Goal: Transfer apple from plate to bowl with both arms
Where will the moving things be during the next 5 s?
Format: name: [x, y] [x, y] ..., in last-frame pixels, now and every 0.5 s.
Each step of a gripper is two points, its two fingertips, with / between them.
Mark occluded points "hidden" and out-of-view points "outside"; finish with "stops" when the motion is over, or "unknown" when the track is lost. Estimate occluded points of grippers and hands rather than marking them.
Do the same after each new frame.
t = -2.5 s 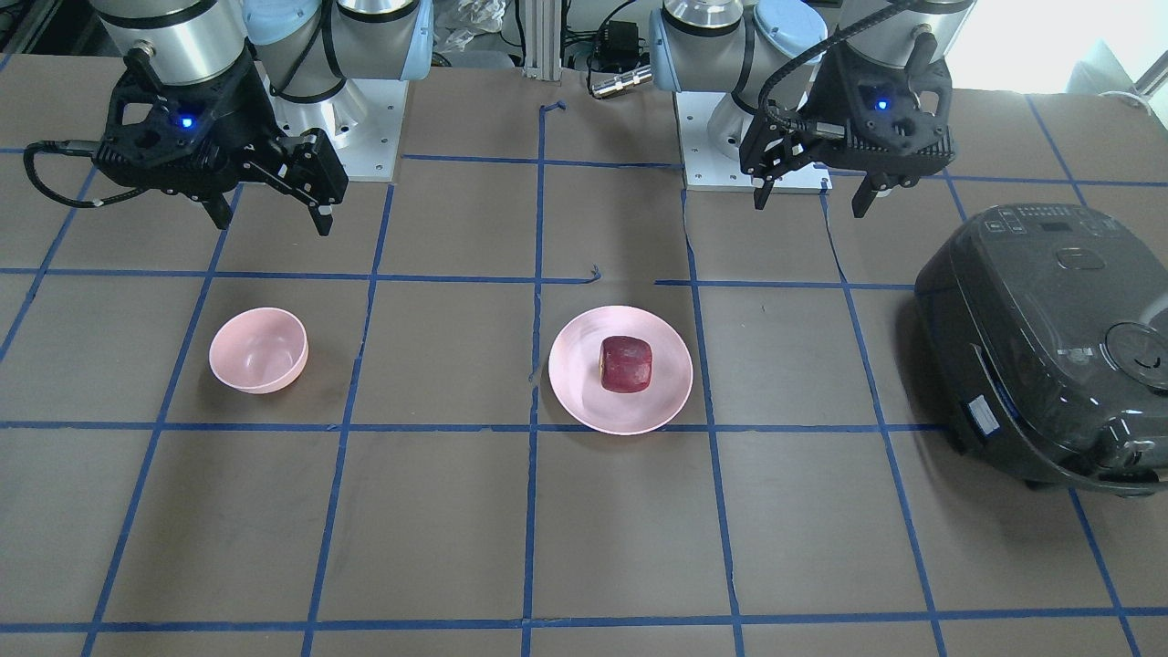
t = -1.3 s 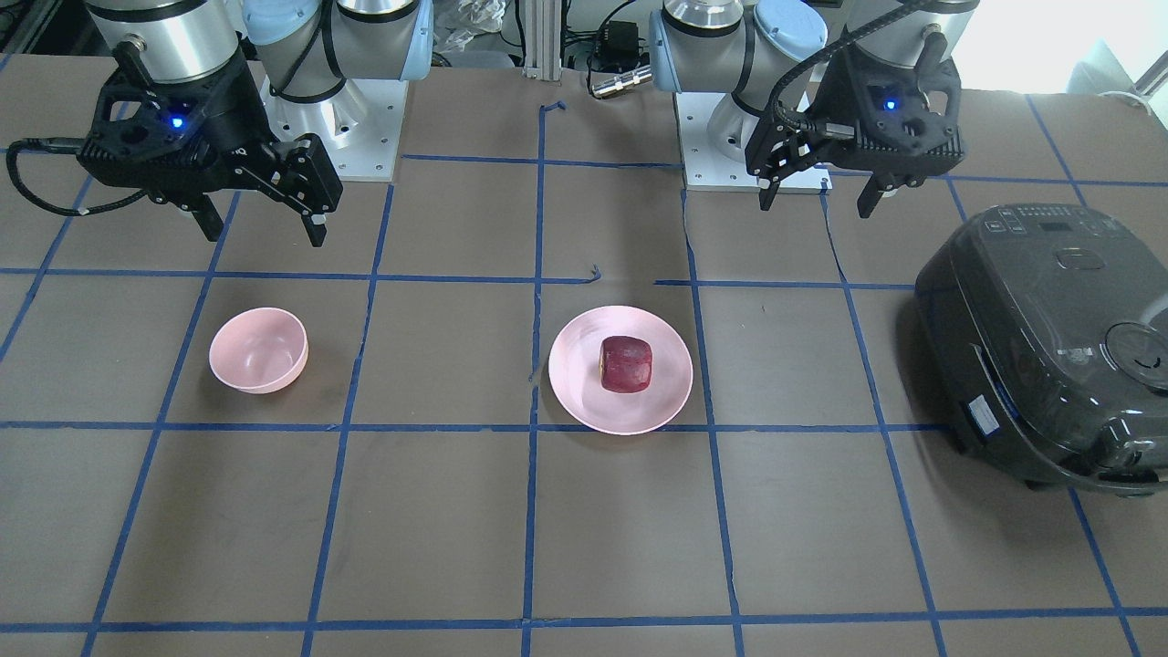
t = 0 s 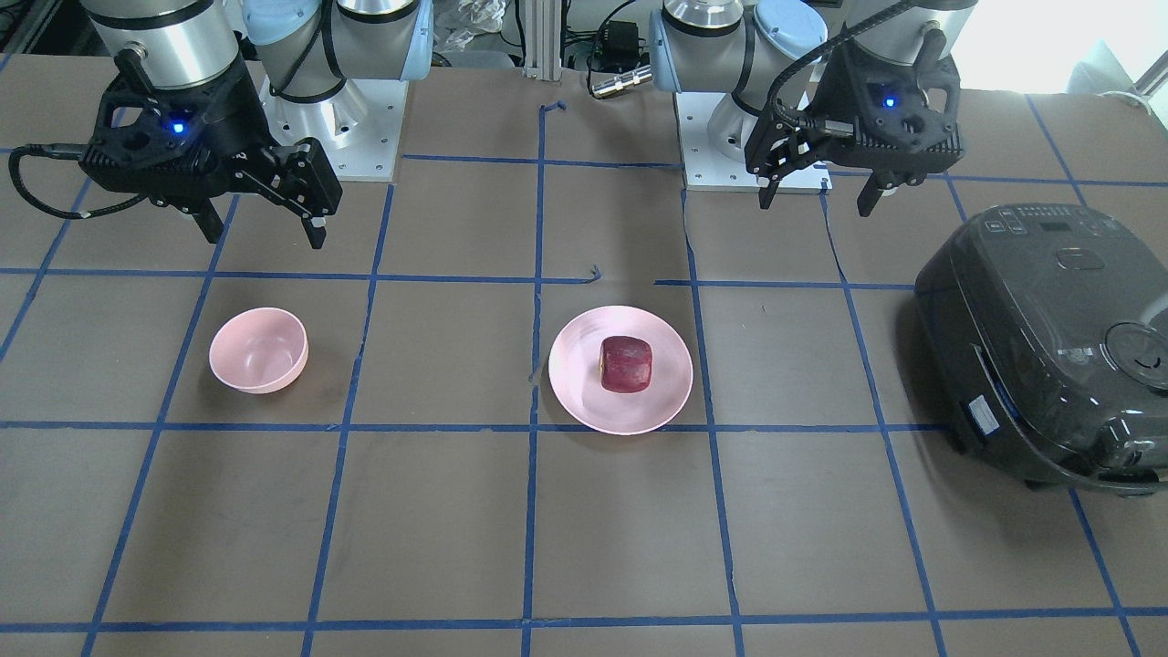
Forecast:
small pink bowl: [257, 350] [257, 350] [257, 350] [257, 350] [257, 350] [257, 350] [257, 350] [262, 351] [306, 350] [389, 346] [456, 340]
robot's left gripper: [853, 210]/[764, 204] [851, 210]/[762, 204] [851, 211]/[762, 205] [851, 210]/[762, 204] [851, 211]/[762, 205] [852, 211]/[762, 205] [855, 210]/[765, 204] [850, 221]/[761, 215] [714, 271]/[637, 266] [664, 313]/[598, 309] [655, 349]/[590, 345]
robot's right gripper: [317, 243]/[224, 238] [318, 245]/[226, 241] [306, 255]/[215, 248] [229, 297]/[140, 285] [176, 329]/[93, 327] [239, 347]/[171, 346] [266, 350]/[203, 349] [252, 351]/[229, 351] [246, 356]/[243, 356] [345, 352]/[342, 352] [426, 339]/[422, 338]

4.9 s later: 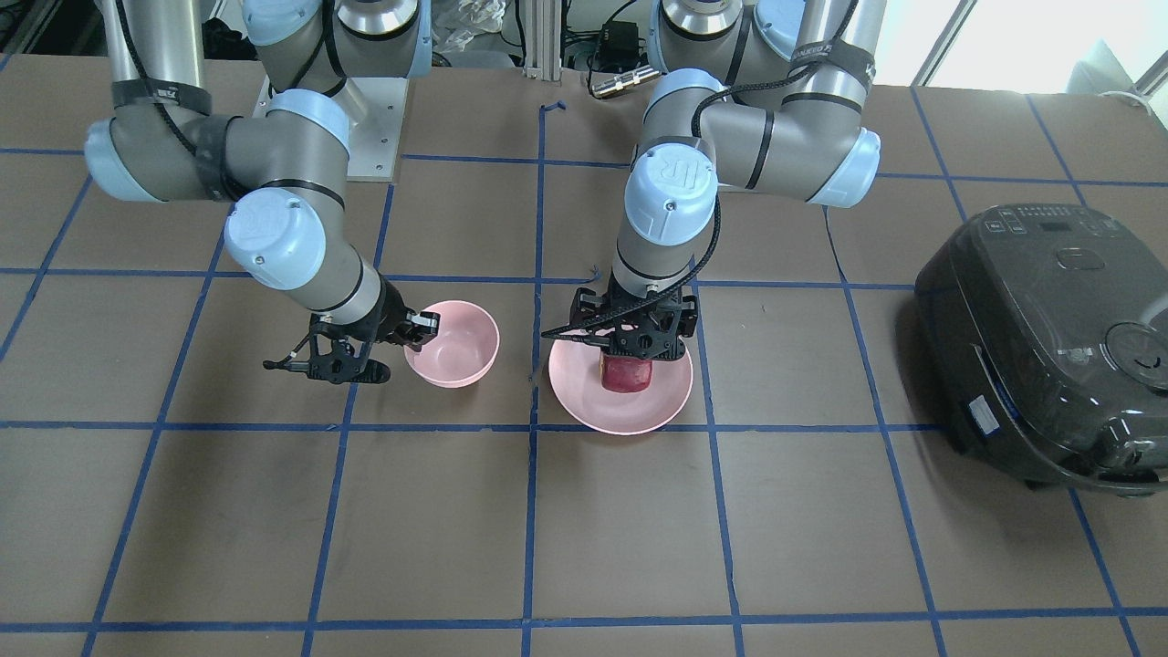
dark red apple: [626, 363] [625, 364] [605, 361] [552, 348] [499, 334] [474, 331] stops
robot's left gripper: [656, 341]/[592, 337] [652, 361]/[589, 357] [643, 366]/[597, 363] [631, 371]/[581, 369] [529, 334]/[479, 343] [490, 315]/[442, 325] [492, 321]/[446, 332] [505, 323]/[438, 333] [565, 301]/[487, 297] [694, 224]/[604, 208] [816, 210]/[721, 195]
robot's right gripper: [415, 343]/[412, 342] [436, 332]/[433, 332] [445, 342]/[415, 340] [394, 364]/[325, 358] [312, 316]/[229, 310] [297, 300]/[211, 292] [298, 298]/[212, 291] [291, 290]/[202, 283] [278, 270]/[186, 261] [289, 260]/[197, 252] [297, 257]/[207, 252]

